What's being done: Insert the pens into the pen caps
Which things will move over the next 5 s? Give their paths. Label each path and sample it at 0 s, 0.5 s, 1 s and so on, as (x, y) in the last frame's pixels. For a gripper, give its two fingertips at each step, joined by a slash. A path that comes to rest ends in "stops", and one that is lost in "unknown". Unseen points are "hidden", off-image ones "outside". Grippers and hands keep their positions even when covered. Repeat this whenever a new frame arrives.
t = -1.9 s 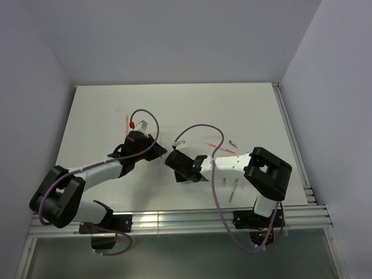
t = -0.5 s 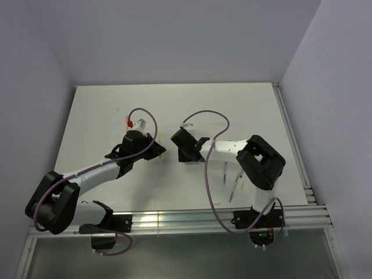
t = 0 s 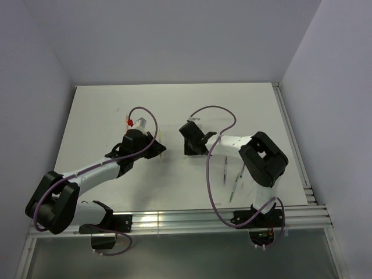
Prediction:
yellow pen: (160, 145) (160, 145) (166, 155) (173, 161) (176, 159) (178, 157) (177, 157) (169, 146) (152, 137) (150, 137) (149, 137)
robot's left gripper: (164, 148)/(165, 148) (164, 148)/(165, 148) (169, 159)/(170, 158) (175, 164)/(176, 163) (178, 160)/(179, 160) (179, 159)/(180, 158) (179, 158)/(180, 158) (173, 149)/(174, 148) (156, 139)/(157, 138) (153, 139)/(154, 139) (152, 139)/(153, 139)
robot's right gripper: (188, 151)/(188, 151) (187, 152)/(187, 152) (188, 154)/(188, 154) (188, 156)/(188, 156) (186, 159)/(186, 159) (185, 160)/(185, 160) (186, 161)/(186, 161) (190, 159)/(190, 159) (182, 156)/(184, 156) (179, 159)/(183, 158) (178, 159)/(182, 158)

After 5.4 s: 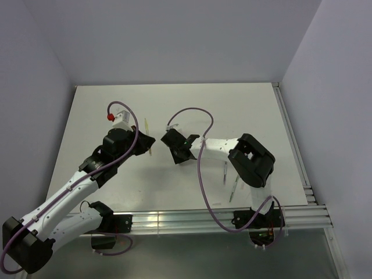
yellow pen: (148, 137) (151, 133) (165, 123) (177, 115) (188, 118) (197, 123) (196, 123) (195, 123) (194, 122) (193, 121) (192, 120)
clear pen cap: hidden hidden hidden (202, 102) (205, 92) (206, 94) (202, 96) (200, 98) (198, 99) (197, 101) (195, 101)
robot's left gripper: (152, 139)/(153, 139) (153, 138)/(154, 137) (162, 135)/(163, 135) (184, 115)/(185, 115) (198, 125)/(199, 125) (202, 128)/(202, 128) (201, 127)/(202, 128) (200, 127)/(201, 127) (199, 126)/(200, 126) (198, 125)/(199, 125) (196, 123)/(197, 123)
robot's right gripper: (178, 160)/(181, 158) (180, 160)/(180, 160) (193, 135)/(193, 135) (206, 93)/(206, 93) (207, 89)/(207, 89) (207, 88)/(207, 88) (203, 90)/(203, 90) (201, 93)/(201, 93) (200, 94)/(200, 94) (197, 96)/(197, 96) (196, 96)/(196, 96)

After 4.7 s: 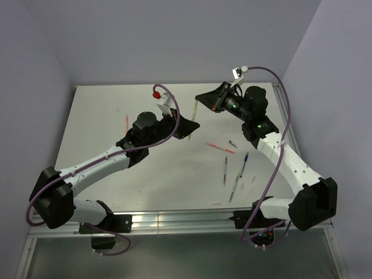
yellow pen: (193, 120) (190, 119) (187, 117) (185, 115) (185, 115) (184, 115) (184, 112) (182, 112) (165, 114) (144, 123) (140, 126)
clear pen cap: (196, 101) (193, 101) (188, 100) (185, 99) (186, 98) (185, 99) (186, 96) (184, 96) (176, 93) hidden hidden
robot's left gripper: (197, 124)/(198, 124) (195, 121)/(196, 122) (191, 120)/(192, 120) (189, 117)/(190, 117) (188, 117)/(189, 117) (188, 118)/(189, 118) (187, 113)/(188, 113) (185, 113)/(186, 113) (165, 114)/(166, 114) (144, 130)/(145, 129) (138, 131)/(141, 131)
robot's right gripper: (197, 96)/(197, 96) (193, 97)/(193, 97) (188, 96)/(188, 96) (185, 95)/(185, 95) (186, 94)/(186, 94) (186, 95)/(186, 95) (186, 91)/(186, 91) (185, 100)/(190, 100) (200, 101)/(210, 102) (206, 102)/(213, 103) (205, 102)/(212, 103)

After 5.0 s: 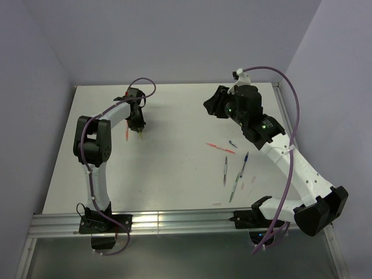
robot's left gripper: (138, 131)/(141, 131) (137, 132)/(141, 131) (133, 129)/(139, 128) (138, 120)/(144, 119) (168, 130)/(174, 130) (172, 136)/(178, 136) stops
robot's right gripper: (205, 102)/(212, 103) (205, 103)/(212, 104) (204, 104)/(211, 105) (208, 107)/(214, 108) (226, 137)/(231, 140) (225, 142)/(229, 146) (222, 143)/(227, 149) (222, 144)/(226, 149) stops

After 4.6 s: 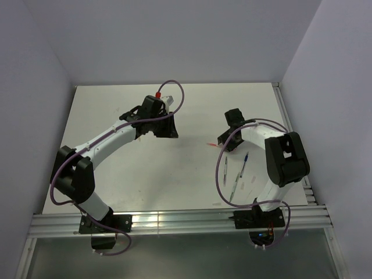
red pen: (221, 146) (222, 147) (222, 147) (222, 148) (215, 151) (212, 153) (216, 153) (220, 152) (222, 151) (220, 152) (202, 137)
robot's left gripper: (173, 136)/(178, 136) (172, 137)/(177, 137) (174, 138)/(178, 138) (175, 138)/(180, 138) (176, 140)/(181, 140) (176, 140)/(181, 139) (177, 141)/(181, 140) (177, 141)/(182, 141) (177, 141)/(183, 141) (182, 146)/(188, 145) (187, 140)/(193, 139)
robot's right gripper: (220, 144)/(224, 149) (220, 143)/(224, 147) (222, 146)/(224, 148) (221, 148)/(222, 148) (215, 152)/(215, 152) (211, 153)/(213, 154) (216, 152)/(219, 154) (218, 151)/(222, 153) (221, 149)/(225, 151) (223, 150)/(223, 150) (204, 132)/(205, 132)

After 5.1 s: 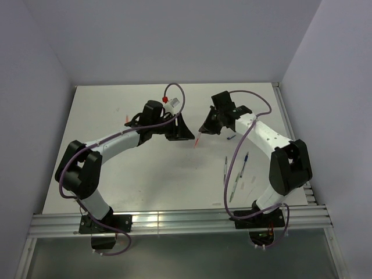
red pen: (199, 134) (195, 134) (191, 134) (189, 136) (183, 145) (178, 152) (176, 156) stops
clear pen cap: (253, 180) (253, 180) (253, 180) (253, 180) (253, 180) (253, 180) (253, 180) (253, 180) (253, 180) (253, 180) (253, 169)
robot's left gripper: (188, 139)/(194, 137) (191, 139)/(197, 138) (192, 140)/(197, 138) (194, 140)/(195, 140) (189, 147)/(190, 147) (178, 159)/(179, 159) (179, 160)/(180, 160) stops
robot's right gripper: (201, 131)/(202, 131) (196, 130)/(197, 130) (192, 130)/(193, 130) (192, 130)/(192, 131) (201, 122)/(207, 125) (236, 164)/(240, 167) (251, 165)/(254, 170) (255, 173)/(258, 178) (254, 176)/(257, 181) (253, 177)/(256, 181) (255, 179)/(255, 179)

